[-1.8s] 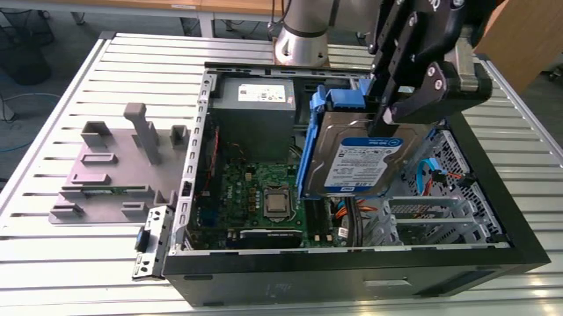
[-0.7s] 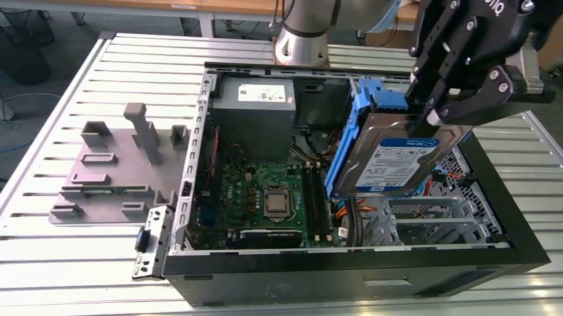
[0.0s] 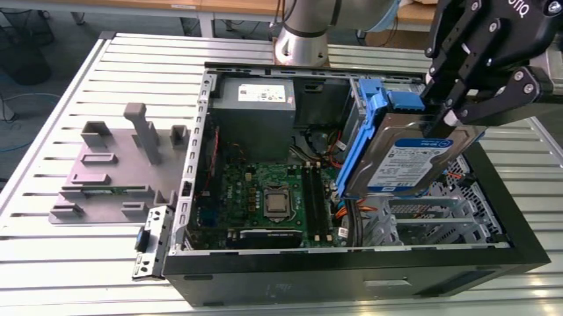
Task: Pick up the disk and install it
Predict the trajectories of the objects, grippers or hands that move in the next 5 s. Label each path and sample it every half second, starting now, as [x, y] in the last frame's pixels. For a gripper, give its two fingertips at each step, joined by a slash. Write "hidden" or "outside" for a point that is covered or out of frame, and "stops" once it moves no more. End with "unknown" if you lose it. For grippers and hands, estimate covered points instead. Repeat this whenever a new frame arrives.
hard disk in blue caddy: [411, 148] [412, 149] [414, 151] [416, 155] [426, 155] [438, 155] [450, 156] [463, 158] [468, 159] [472, 161] [474, 163]
black two-finger gripper: [435, 136]/[428, 118] [437, 138]/[429, 120] [439, 140]/[431, 122] [443, 143]/[435, 126] [454, 145]/[445, 127] [467, 145]/[458, 127] [481, 145]/[471, 128] [496, 147]/[485, 130] [502, 150]/[491, 132] [506, 152]/[495, 135] [508, 154]/[497, 137]

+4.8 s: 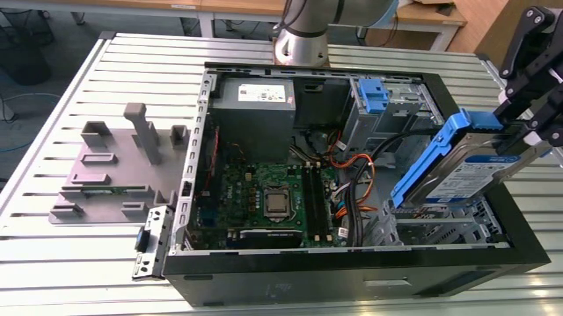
black two-finger gripper: [508, 154]/[497, 136] [508, 155]/[496, 137] [507, 156]/[496, 139] [507, 158]/[495, 140] [508, 160]/[496, 142] [508, 162]/[497, 144] [507, 163]/[495, 145] stops

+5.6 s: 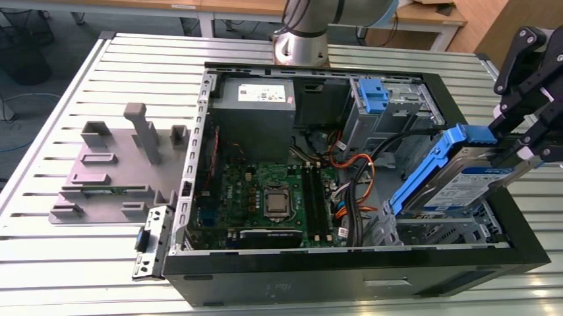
hard disk in blue caddy: [470, 174] [467, 177] [465, 179] [462, 182] [458, 187] [454, 190] [453, 190] [451, 193] [447, 196] [444, 198] [440, 201]
black two-finger gripper: [501, 167]/[490, 149] [498, 170]/[487, 153] [494, 173]/[483, 156] [490, 177]/[480, 160] [484, 182]/[474, 166] [479, 185]/[470, 170] [478, 186]/[469, 170] [474, 190]/[465, 174] [468, 194]/[460, 178] [463, 198]/[455, 183] [458, 203]/[451, 187]

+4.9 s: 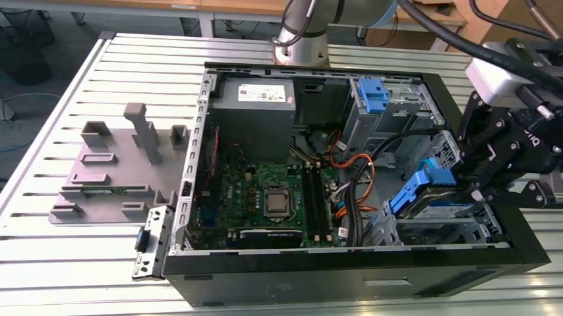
hard disk in blue caddy: [441, 201] [438, 203] [435, 205] [434, 206] [433, 207] [429, 209] [418, 217] stops
black two-finger gripper: [459, 202]/[451, 186] [455, 206]/[448, 190] [452, 208]/[445, 193] [451, 209]/[443, 193] [449, 211]/[441, 195] [449, 213]/[438, 191] [450, 215]/[435, 184] [448, 216]/[432, 183] stops

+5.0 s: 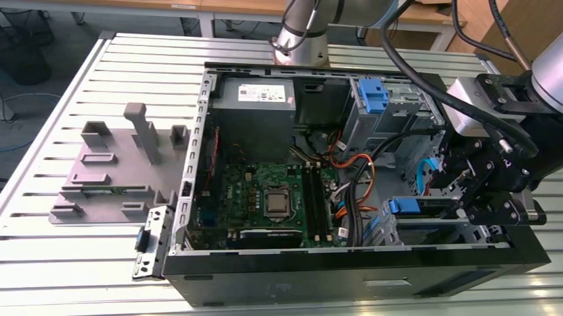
black two-finger gripper: [444, 217]/[429, 185] [444, 217]/[429, 185] [445, 216]/[430, 185] [446, 215]/[431, 183] [447, 214]/[432, 182] [448, 213]/[433, 180] [449, 212]/[435, 179] stops

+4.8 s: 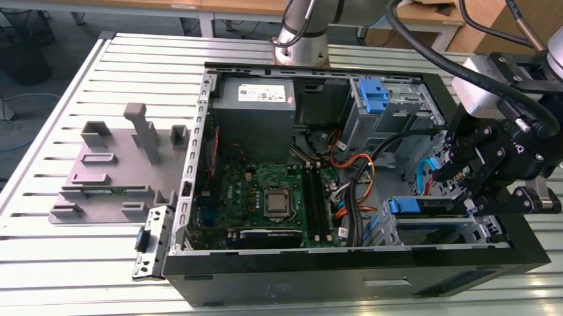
black two-finger gripper: [452, 210]/[436, 176] [452, 209]/[436, 175] [450, 206]/[435, 173] [448, 200]/[433, 168] [445, 193]/[431, 163] stops

